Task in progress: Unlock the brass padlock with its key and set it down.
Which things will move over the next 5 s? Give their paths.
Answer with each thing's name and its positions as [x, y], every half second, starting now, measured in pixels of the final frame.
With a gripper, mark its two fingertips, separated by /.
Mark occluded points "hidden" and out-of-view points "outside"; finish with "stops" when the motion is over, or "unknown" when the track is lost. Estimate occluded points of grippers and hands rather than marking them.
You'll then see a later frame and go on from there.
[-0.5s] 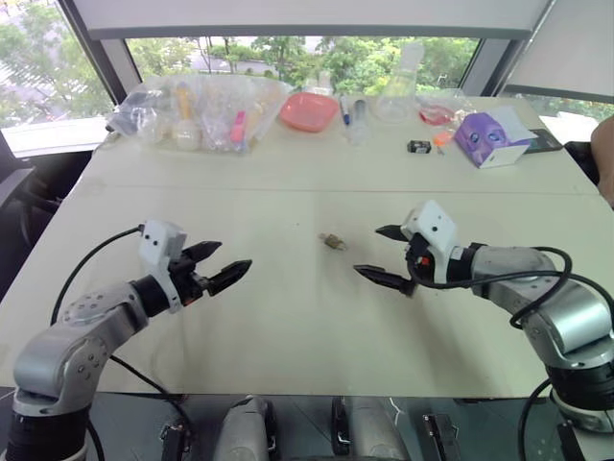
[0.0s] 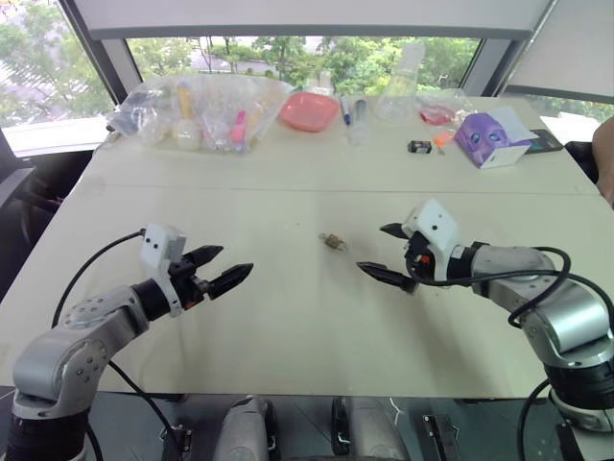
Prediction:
brass padlock: [335, 242] [335, 242] [335, 242] [330, 237] [321, 218] [313, 200] [311, 197] [310, 201] [308, 195] [304, 190] [305, 190]
small silver key: [323, 236] [323, 236] [323, 236] [317, 231] [306, 214] [296, 197] [294, 195] [292, 199] [291, 192] [288, 186] [289, 186]
left gripper: [224, 247]/[254, 264] [226, 242]/[253, 264] [228, 238]/[252, 264] [241, 227]/[262, 250] [262, 208]/[278, 224] [284, 190]/[294, 198] [292, 192]/[297, 195] [294, 197]/[294, 201] [284, 184]/[292, 195] [296, 179]/[304, 193] [300, 183]/[306, 190]
right gripper: [379, 229]/[356, 263] [358, 232]/[341, 260] [337, 236]/[326, 256] [326, 231]/[320, 242] [316, 211]/[311, 224] [306, 191]/[302, 206] [304, 188]/[301, 203] [303, 191]/[300, 207] [302, 186]/[299, 202] [299, 180]/[297, 199] [302, 179]/[298, 198]

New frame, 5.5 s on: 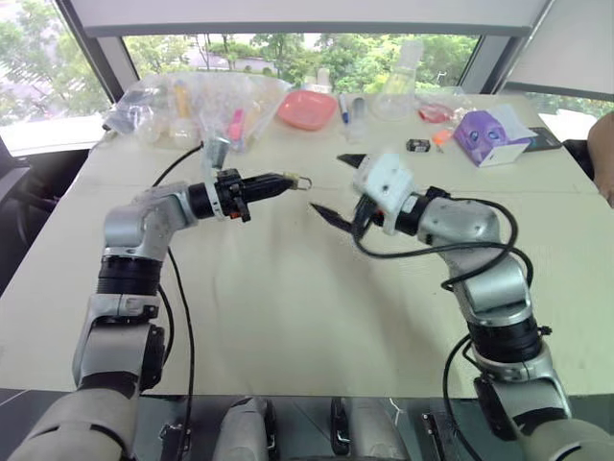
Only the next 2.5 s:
brass padlock: [296, 181] [297, 180] [297, 181] [296, 181] [299, 189] [313, 203]
small silver key: [280, 179] [280, 177] [280, 178] [279, 177] [282, 181] [297, 196]
left gripper: [291, 178]/[294, 182] [291, 177]/[294, 181] [291, 178]/[294, 182] [290, 177]/[294, 181] [292, 180]/[296, 184] [308, 197]/[311, 201]
right gripper: [336, 157]/[309, 203] [349, 138]/[314, 177] [352, 134]/[318, 172] [342, 133]/[308, 172] [337, 156]/[305, 190] [387, 209]/[364, 248]

